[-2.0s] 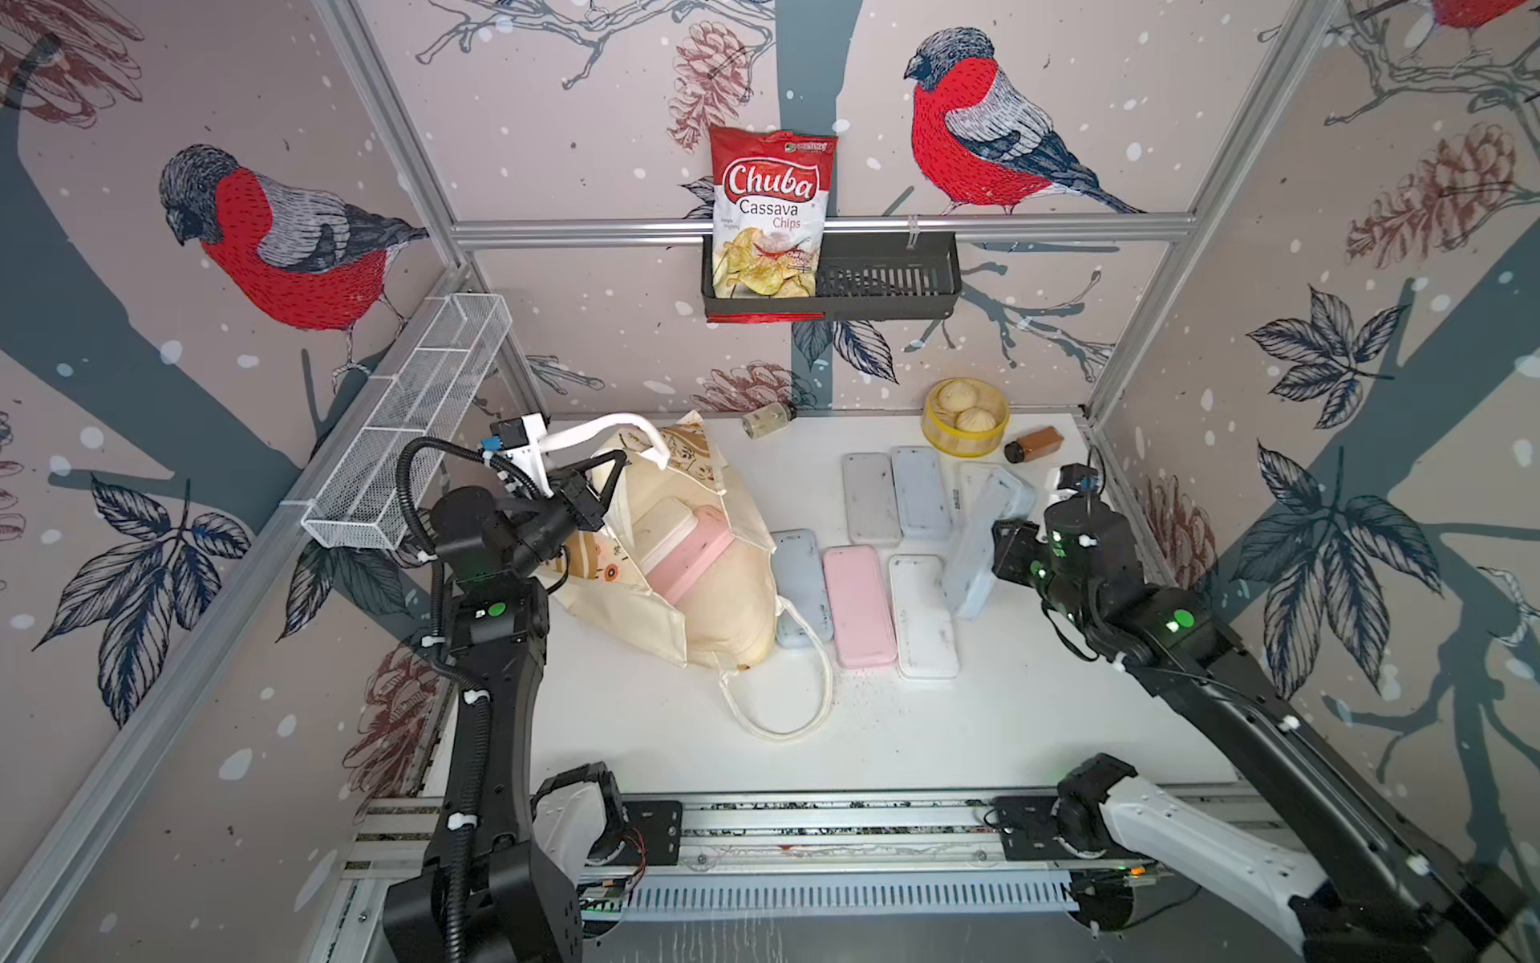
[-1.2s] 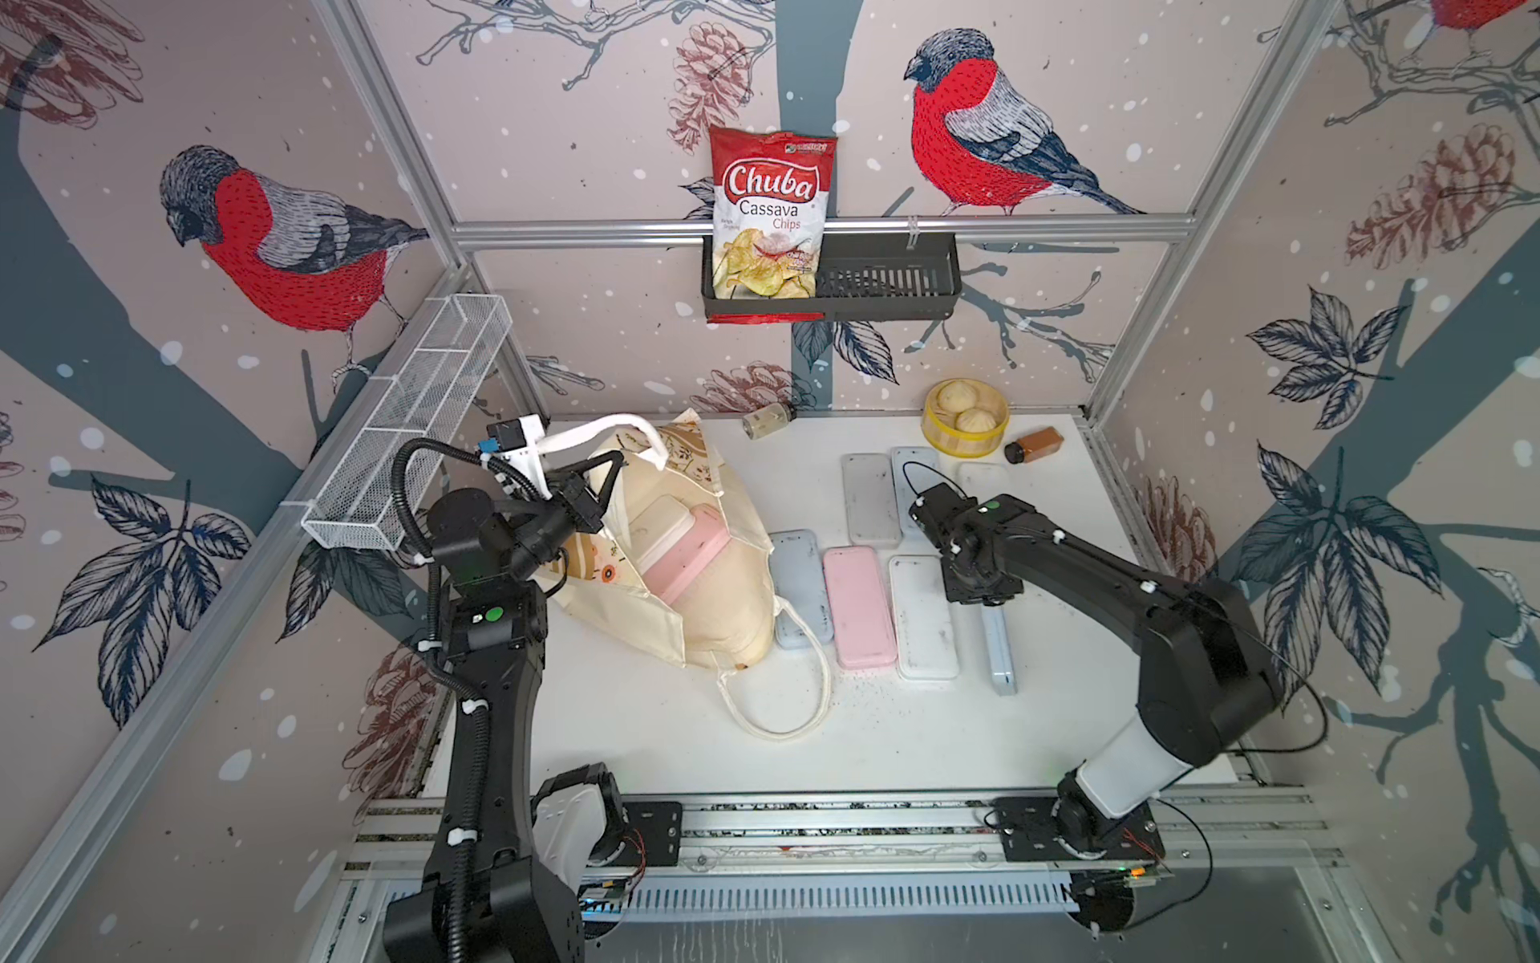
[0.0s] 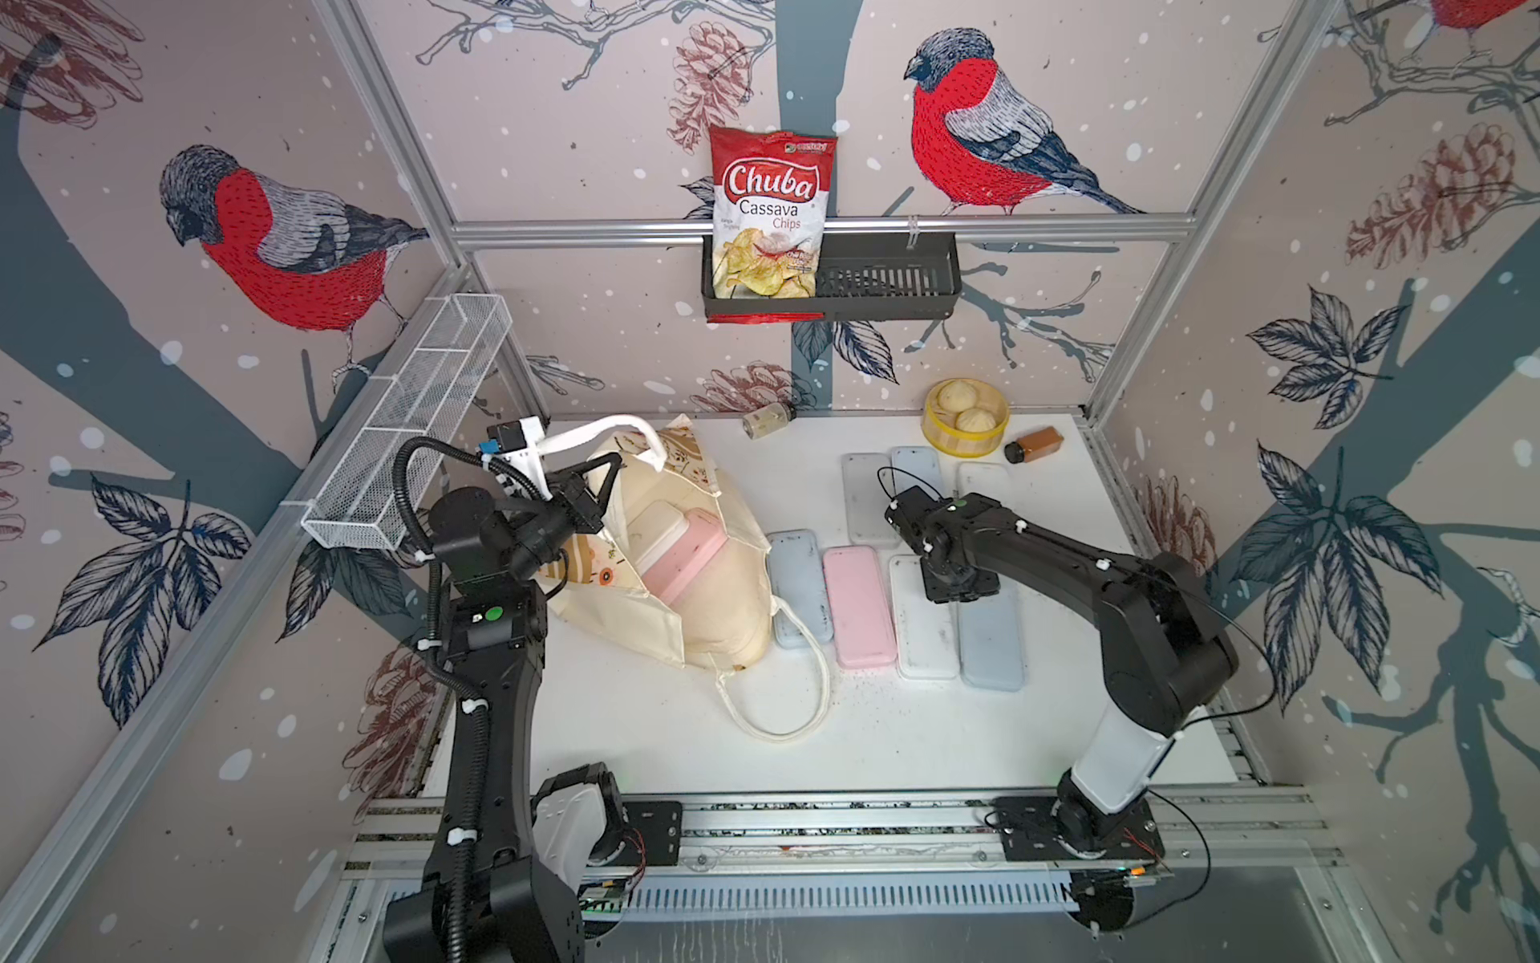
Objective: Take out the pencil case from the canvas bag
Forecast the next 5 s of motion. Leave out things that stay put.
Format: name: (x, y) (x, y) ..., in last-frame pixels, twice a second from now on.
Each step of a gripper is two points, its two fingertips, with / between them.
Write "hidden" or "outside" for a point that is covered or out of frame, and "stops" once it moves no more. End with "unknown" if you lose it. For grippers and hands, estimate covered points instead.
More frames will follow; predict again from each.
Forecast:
robot's right gripper: (953, 590)/(983, 584) (862, 530)/(895, 527) (692, 568)/(721, 557) (659, 538)/(697, 539) (641, 565)/(683, 561) (654, 556)/(697, 554) (659, 577)/(701, 564) (664, 609)/(705, 583) (654, 559)/(698, 546) (658, 559)/(699, 564) (662, 574)/(699, 590)

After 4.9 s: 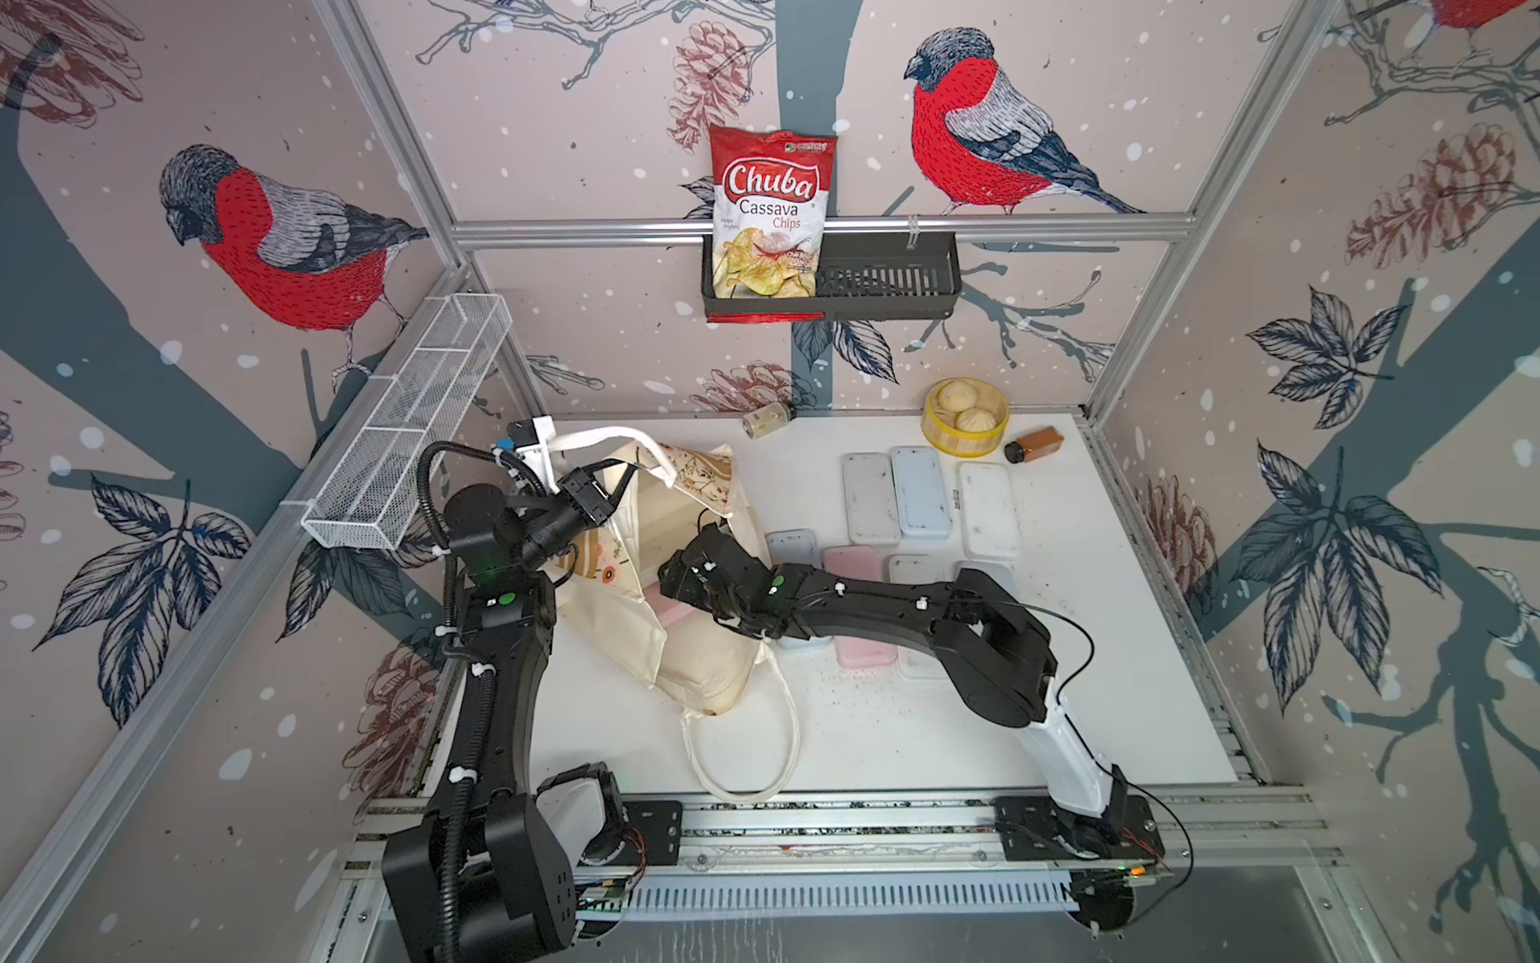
cream canvas tote bag: (662, 571) (667, 559) (669, 554) (669, 549) (671, 542) (674, 534) (674, 532) (667, 527) (667, 527) (668, 523) (674, 515)
pink pencil case: (679, 592) (681, 563) (681, 559) (683, 556) (686, 549) (693, 539) (691, 537) (676, 537) (676, 536) (676, 530) (687, 520)
white pencil case: hidden (664, 542) (662, 534) (662, 530) (662, 525) (667, 522) (662, 520) (650, 518) stops
robot's right gripper: (662, 570)/(699, 584) (664, 587)/(700, 608) (666, 565)/(694, 587) (672, 559)/(690, 576) (676, 557)/(690, 572) (692, 549)/(702, 558) (691, 546)/(713, 558) (684, 544)/(707, 562) (666, 534)/(683, 552) (671, 532)/(680, 542) (695, 513)/(705, 522)

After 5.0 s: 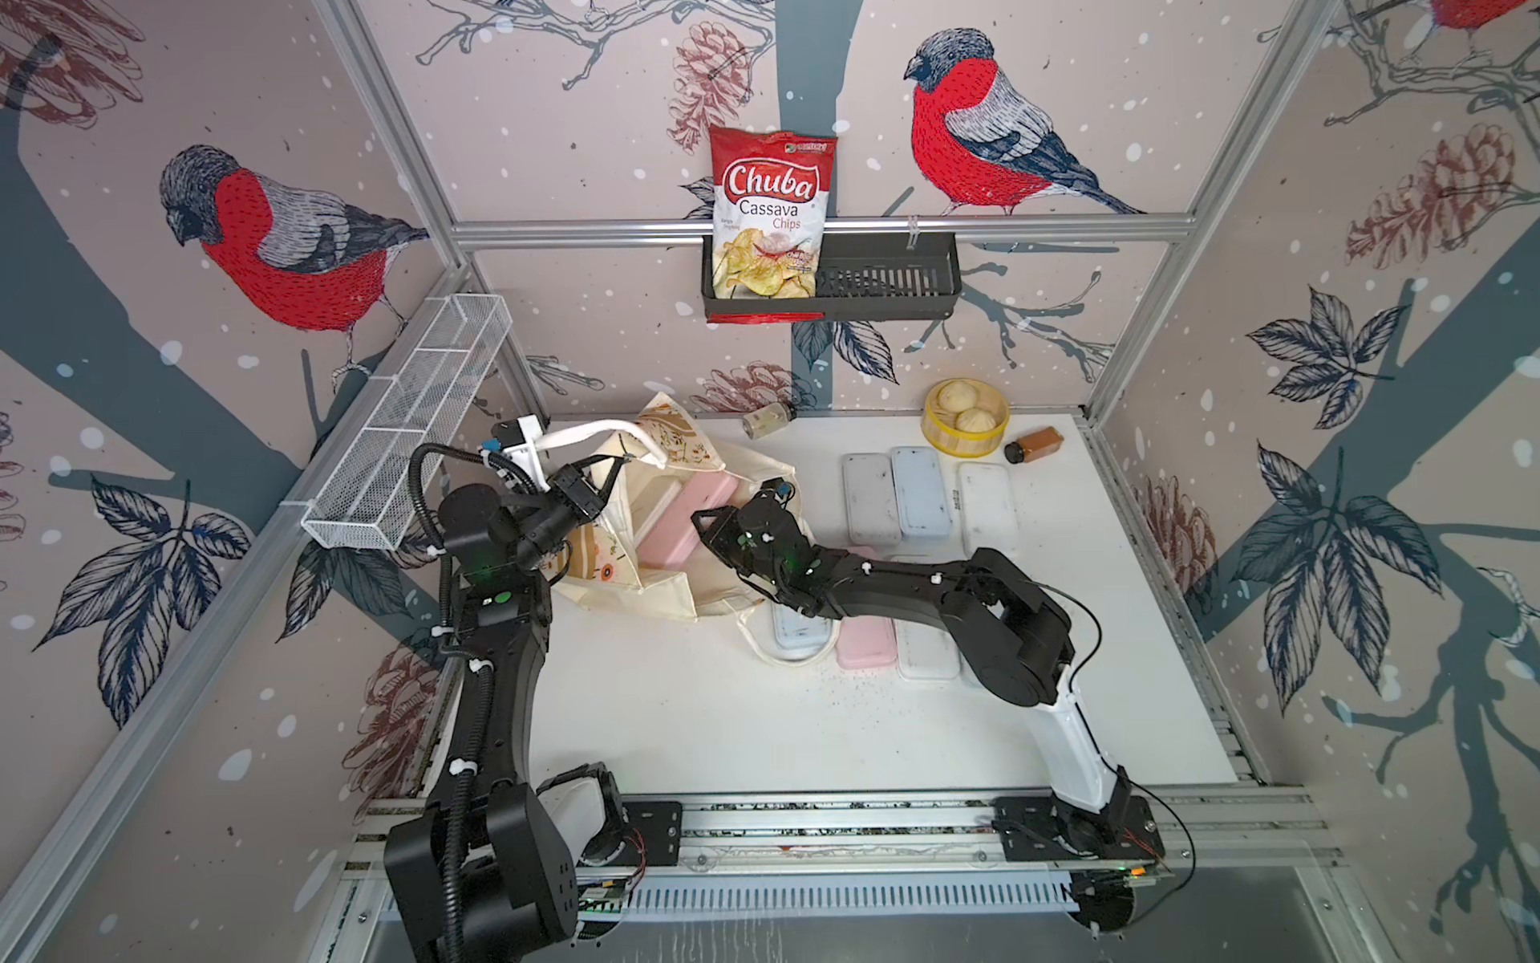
cream canvas tote bag: (674, 515) (671, 512) (663, 518) (652, 539) (649, 551) (655, 550) (659, 549) (662, 549) (667, 549) stops
pink pencil case: (686, 520) (700, 525) (714, 535) (755, 528) (894, 509) (1009, 570) (1039, 609) (1047, 617) stops
white pencil case: (652, 508) (654, 516) (650, 526) (640, 537) (635, 542) (644, 540) (649, 539) (653, 539) (660, 538) (667, 538) (672, 547)
robot's right gripper: (694, 514)/(704, 523) (699, 508)/(713, 515) (718, 535)/(734, 537) (747, 527)/(763, 526) (892, 503)/(910, 507) (1021, 555)/(1042, 560) (1030, 583)/(1049, 583) (1020, 600)/(1051, 597) (983, 563)/(1019, 563) (754, 578)/(785, 568) (641, 578)/(678, 569)

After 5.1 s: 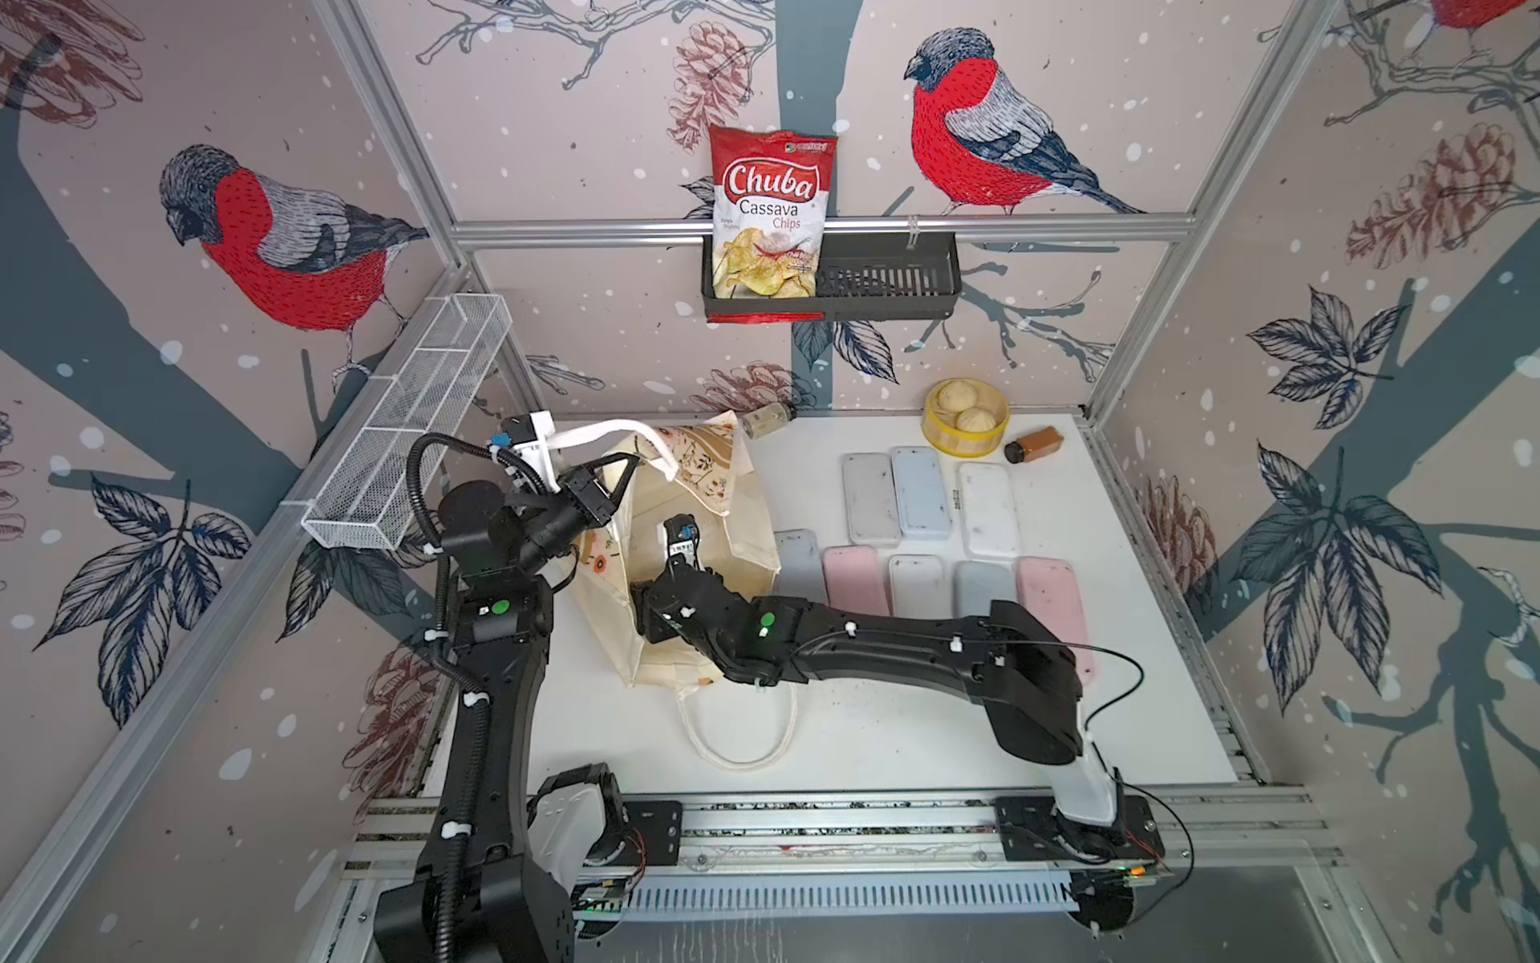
cream canvas tote bag: (676, 554) (683, 566) (682, 566) (681, 566) (682, 560) (683, 552) (688, 547) (695, 543) (691, 520) (660, 505) (642, 491)
white pencil case: (674, 549) (686, 549) (686, 549) (686, 549) (686, 543) (686, 535) (689, 530) (694, 526) (698, 501) (711, 463) (742, 453)
robot's left gripper: (634, 452)/(635, 452) (638, 455)/(639, 454) (642, 455)/(643, 455) (641, 456)/(642, 455) (644, 458)/(644, 457) (646, 454)/(646, 454) (650, 452)/(650, 451) (652, 453)/(652, 452) (641, 431)/(642, 430) (615, 412)/(615, 410) (588, 416)/(588, 410)
robot's right gripper: (632, 587)/(671, 576) (656, 558)/(693, 561) (668, 571)/(702, 587) (666, 558)/(690, 584) (665, 544)/(676, 563) (660, 532)/(672, 554) (666, 525)/(678, 548) (681, 524)/(686, 535) (695, 497)/(703, 507) (710, 455)/(724, 461) (738, 439)/(754, 442)

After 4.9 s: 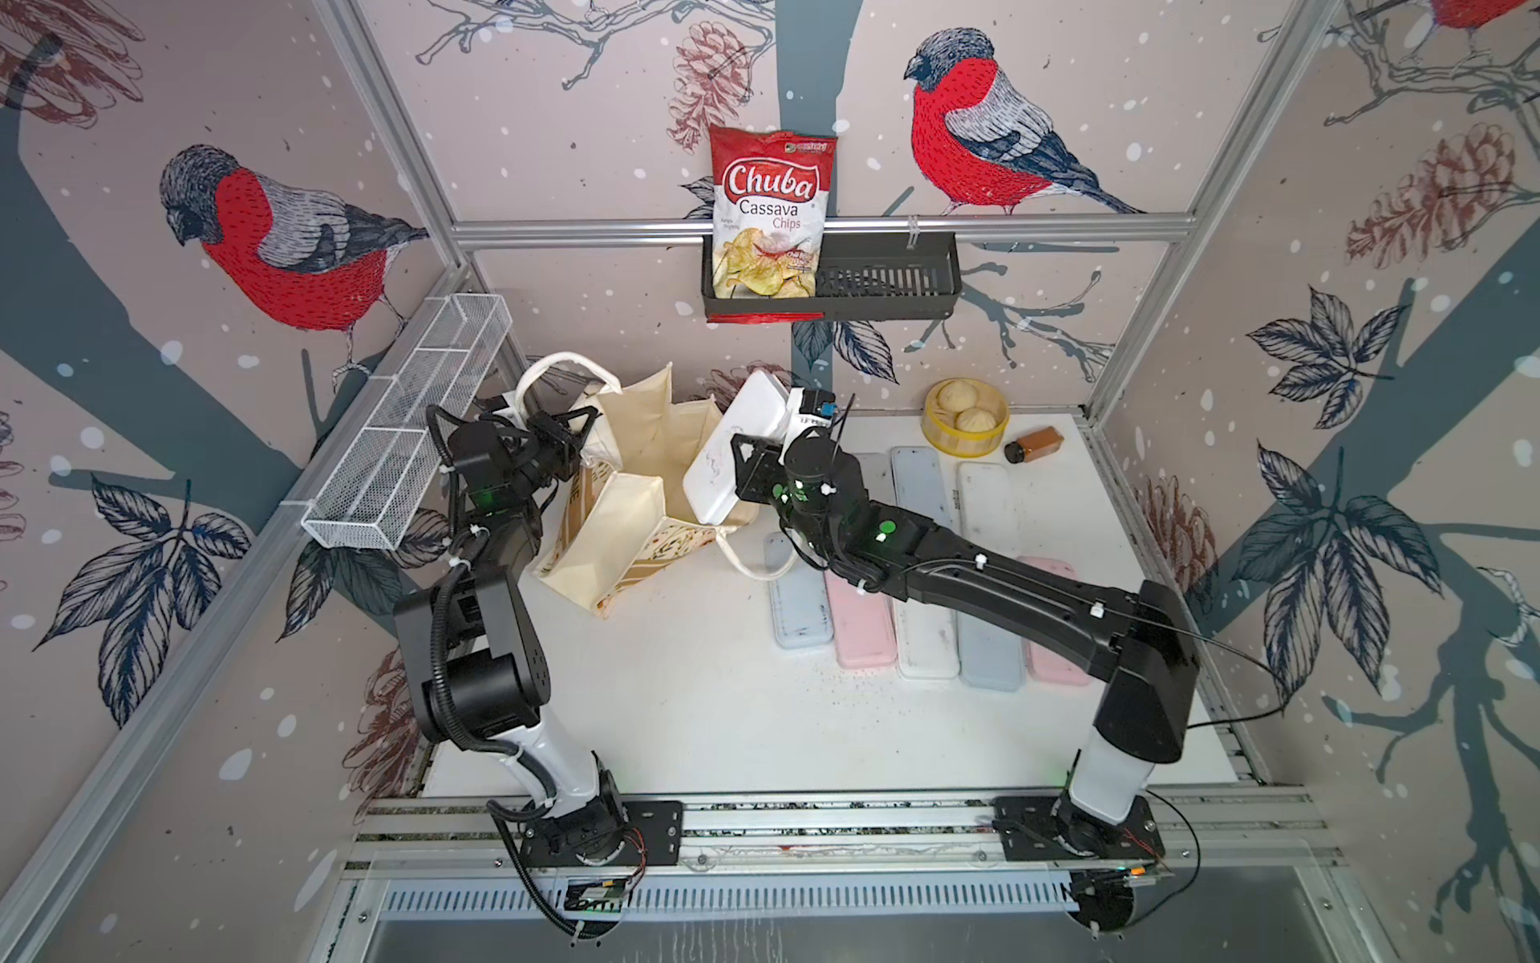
cream canvas tote bag: (642, 491) (642, 489) (643, 490) (645, 486) (667, 458) (689, 429) (718, 440) (681, 457) stops
white pencil case: (736, 448) (763, 474) (783, 504) (828, 510) (856, 505) (885, 499) (884, 505) (877, 502) (837, 532) (775, 619) (750, 676)
robot's left gripper: (594, 412)/(594, 409) (567, 442)/(565, 426) (564, 442)/(563, 427) (566, 433)/(565, 429) (603, 404)/(604, 402) (647, 352)/(647, 351) (658, 355)/(657, 354) (595, 433)/(594, 432) (559, 425)/(537, 407) (561, 443)/(549, 415) (513, 471)/(536, 452)
robot's right gripper: (733, 439)/(750, 443) (760, 464)/(776, 465) (718, 500)/(734, 500) (824, 501)/(839, 502) (856, 492)/(871, 494) (884, 489)/(899, 492) (885, 493)/(900, 497) (876, 493)/(891, 497) (834, 508)/(849, 510) (760, 629)/(774, 627) (737, 663)/(759, 661)

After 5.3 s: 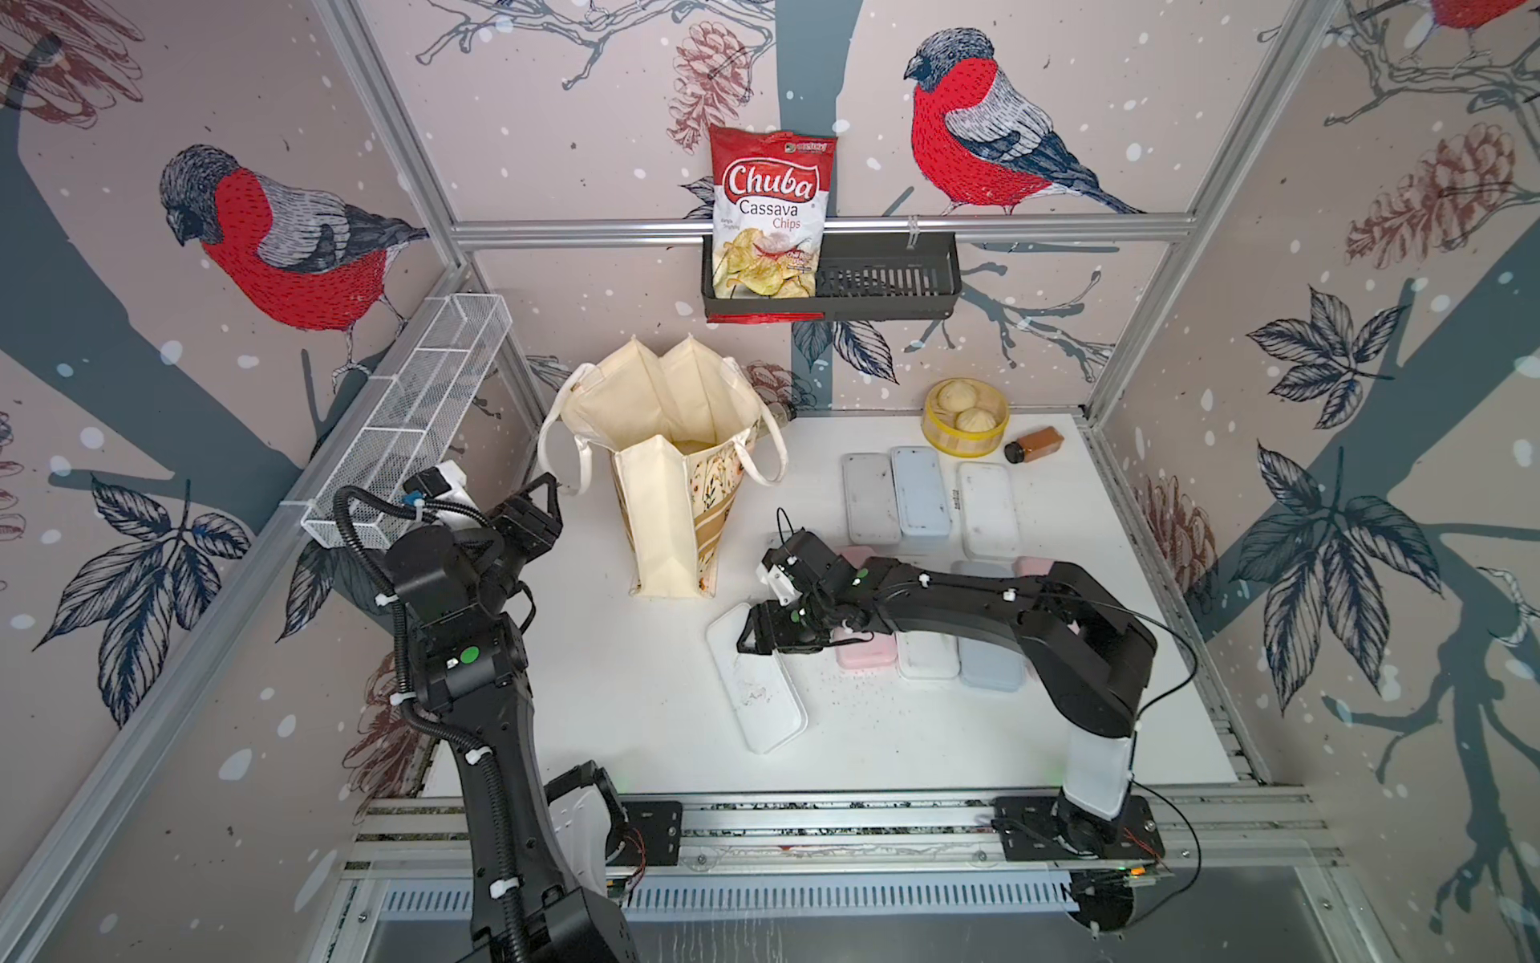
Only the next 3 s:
robot's left gripper: (525, 493)/(551, 477) (567, 540)/(602, 526) (577, 584)/(616, 573) (582, 576)/(637, 567) (579, 545)/(639, 535) stops
robot's right gripper: (739, 648)/(770, 647) (846, 545)/(878, 553) (1082, 532)/(1127, 560) (1023, 540)/(1074, 550) stops

